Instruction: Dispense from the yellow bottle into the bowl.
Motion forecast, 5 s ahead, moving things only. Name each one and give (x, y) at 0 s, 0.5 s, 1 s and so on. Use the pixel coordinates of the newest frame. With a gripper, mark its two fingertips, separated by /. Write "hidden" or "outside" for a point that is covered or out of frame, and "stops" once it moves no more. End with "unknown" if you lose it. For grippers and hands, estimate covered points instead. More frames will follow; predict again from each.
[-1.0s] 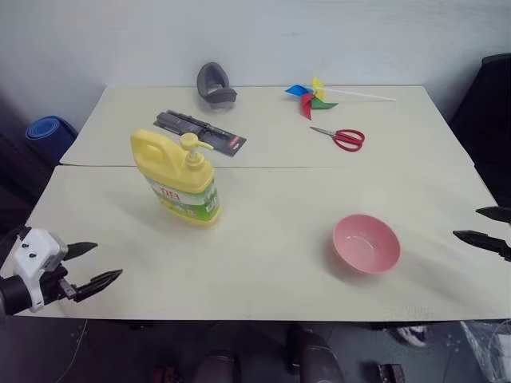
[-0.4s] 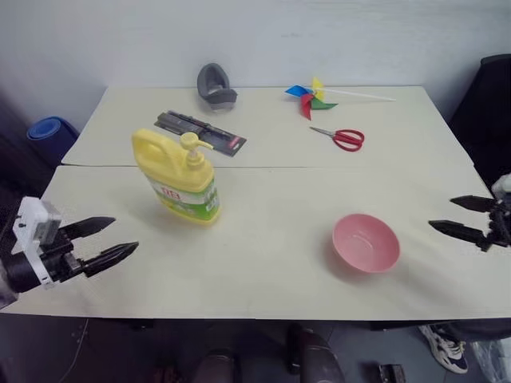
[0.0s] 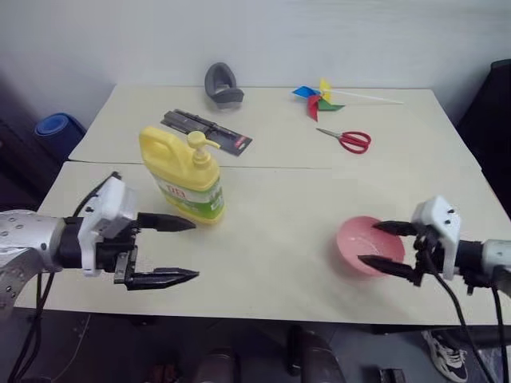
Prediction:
pink bowl: (366, 243) (366, 243) (366, 243) (347, 210) (312, 163) (240, 149) (226, 153) (221, 154) (221, 150) stops
yellow pump head: (200, 141) (195, 141) (198, 140) (194, 140) (193, 140) (185, 141) (173, 142) (179, 140) stops
left gripper: (196, 226)/(200, 273) (222, 223)/(217, 272) (224, 221)/(219, 268) (217, 191)/(216, 239) (198, 142)/(203, 191) (164, 88)/(170, 104) (180, 110)/(181, 115) (175, 110)/(176, 114) (179, 116)/(179, 121) (181, 121)/(182, 126) (185, 124)/(186, 129)
right gripper: (372, 226)/(357, 256) (359, 261)/(346, 282) (344, 257)/(334, 271) (329, 228)/(320, 238) (299, 188)/(291, 196) (240, 172)/(236, 184) (230, 174)/(228, 187) (227, 176)/(225, 189) (226, 171)/(223, 184) stops

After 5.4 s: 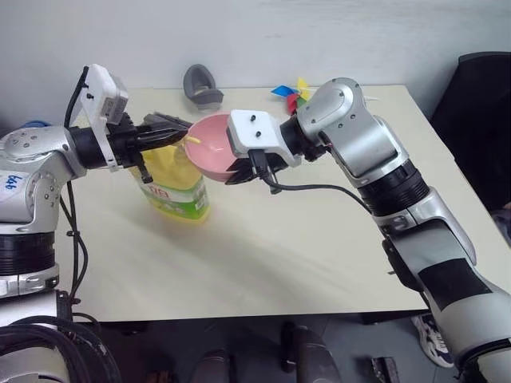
pink bowl: (220, 148) (220, 148) (219, 149) (218, 150) (217, 151) (216, 154) (215, 158) (214, 158) (223, 159) (269, 188) (293, 205)
yellow pump head: (180, 140) (178, 142) (178, 142) (175, 144) (173, 145) (172, 147) (171, 150) (171, 151) (168, 146) (168, 143) (162, 143)
left gripper: (188, 127)/(188, 132) (194, 120)/(195, 124) (196, 120)/(196, 124) (191, 120)/(192, 124) (188, 120)/(189, 124) (187, 123)/(189, 127) (186, 128)/(188, 132) (185, 127)/(187, 131) (159, 113)/(168, 126) (92, 125)/(111, 172) (104, 209)/(111, 259)
right gripper: (227, 169)/(224, 184) (227, 170)/(224, 184) (227, 171)/(224, 185) (226, 173)/(224, 186) (225, 174)/(224, 188) (224, 176)/(223, 190) (223, 178)/(222, 193) (223, 179)/(222, 193) (231, 183)/(230, 196) (269, 208)/(266, 219) (280, 221)/(280, 233)

